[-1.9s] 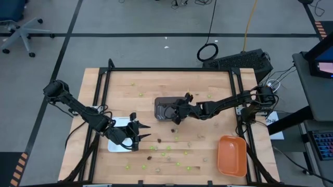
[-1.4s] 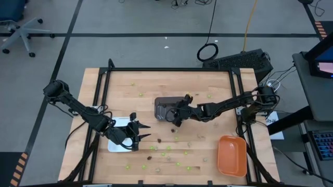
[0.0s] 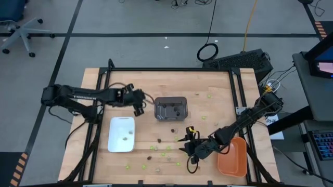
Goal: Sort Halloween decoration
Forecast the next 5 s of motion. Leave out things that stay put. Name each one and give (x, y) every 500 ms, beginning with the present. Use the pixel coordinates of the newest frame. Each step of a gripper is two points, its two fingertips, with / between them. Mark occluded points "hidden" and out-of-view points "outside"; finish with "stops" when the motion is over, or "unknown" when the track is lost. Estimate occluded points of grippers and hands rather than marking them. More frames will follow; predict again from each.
small green decoration: hidden hidden hidden hidden hidden hidden hidden (152, 124) (156, 138) (161, 149) (164, 149)
robot's left gripper: (141, 96)/(143, 101) (138, 91)/(140, 95) (140, 94)/(142, 98) (139, 94)/(142, 97) (140, 95)/(141, 97) (140, 98)/(140, 98) (146, 108)/(146, 108) (152, 124)/(152, 124) (154, 138)/(154, 138) (160, 149)/(160, 149) (163, 149)/(163, 149)
robot's right gripper: (179, 148)/(178, 142) (179, 148)/(178, 142) (180, 148)/(179, 141) (180, 148)/(179, 141) (180, 148)/(179, 141) (180, 148)/(179, 141) (180, 148)/(179, 141) (179, 148)/(178, 141) (170, 152)/(169, 144) (166, 154)/(164, 145) (166, 155)/(164, 148)

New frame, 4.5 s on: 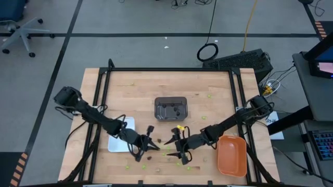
small green decoration: (161, 149) (164, 149) (164, 149) (164, 149) (166, 148) (171, 145) (172, 144) (173, 144) (173, 144) (174, 144) (178, 145)
robot's left gripper: (160, 149)/(160, 149) (163, 149)/(163, 149) (163, 149)/(163, 149) (163, 148)/(163, 149) (161, 146)/(160, 151) (163, 140)/(163, 145) stops
robot's right gripper: (166, 154)/(164, 145) (166, 155)/(164, 148) (165, 151)/(164, 149) (165, 149)/(165, 149) (166, 148)/(166, 148) (172, 145)/(172, 145) (173, 145)/(173, 145) (173, 145)/(173, 145) (173, 145)/(173, 145) (173, 145)/(173, 145) (179, 146)/(179, 146)

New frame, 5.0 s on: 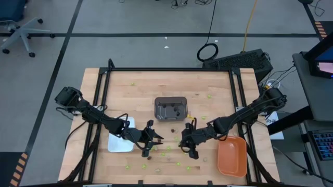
robot's left gripper: (164, 139)/(163, 143) (164, 139)/(163, 144) (164, 139)/(163, 144) (164, 139)/(163, 144) (163, 139)/(163, 144) (159, 147)/(158, 152) (161, 148)/(161, 152) (162, 145)/(162, 150) (163, 141)/(163, 146) (159, 138)/(160, 145) (159, 136)/(161, 143)
robot's right gripper: (179, 146)/(179, 146) (205, 148)/(205, 148) (225, 148)/(225, 148) (230, 153)/(230, 152) (226, 152)/(227, 148) (205, 152)/(205, 148) (192, 149)/(192, 146) (184, 149)/(183, 146) stops

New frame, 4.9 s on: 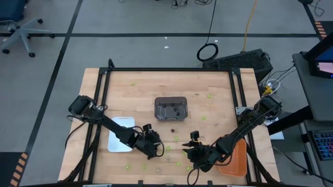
robot's left gripper: (159, 136)/(160, 143) (159, 137)/(160, 143) (161, 140)/(161, 143) (163, 142)/(163, 143) (163, 141)/(164, 145) (166, 137)/(167, 144) (168, 139)/(168, 144) (168, 140)/(168, 142) stops

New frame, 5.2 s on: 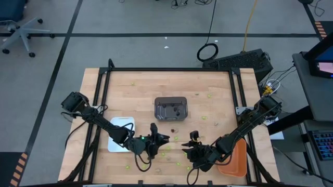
small dark decoration: (168, 139) (167, 139) (167, 136) (169, 122) hidden hidden hidden (165, 116) stops
robot's left gripper: (169, 138)/(169, 140) (169, 138)/(169, 140) (169, 137)/(170, 139) (171, 114)/(172, 117) (170, 108)/(171, 110) (169, 105)/(171, 111) (167, 126)/(169, 133) (164, 138)/(165, 145) stops
robot's right gripper: (182, 149)/(182, 146) (182, 149)/(181, 145) (182, 149)/(181, 145) (182, 149)/(181, 145) (181, 148)/(181, 145) (181, 147)/(181, 144) (184, 148)/(184, 145) (187, 150)/(188, 143) (189, 146)/(190, 141) (190, 145)/(190, 143) (184, 147)/(184, 146)

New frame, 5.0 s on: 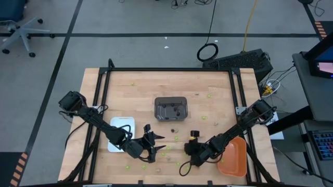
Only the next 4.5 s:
robot's right gripper: (184, 147)/(184, 146) (174, 154)/(174, 148) (170, 152)/(170, 147) (168, 150)/(168, 144) (169, 150)/(168, 145) (171, 150)/(170, 145) (173, 149)/(172, 144) (172, 151)/(171, 145) (171, 149)/(170, 145) (171, 148)/(171, 147)

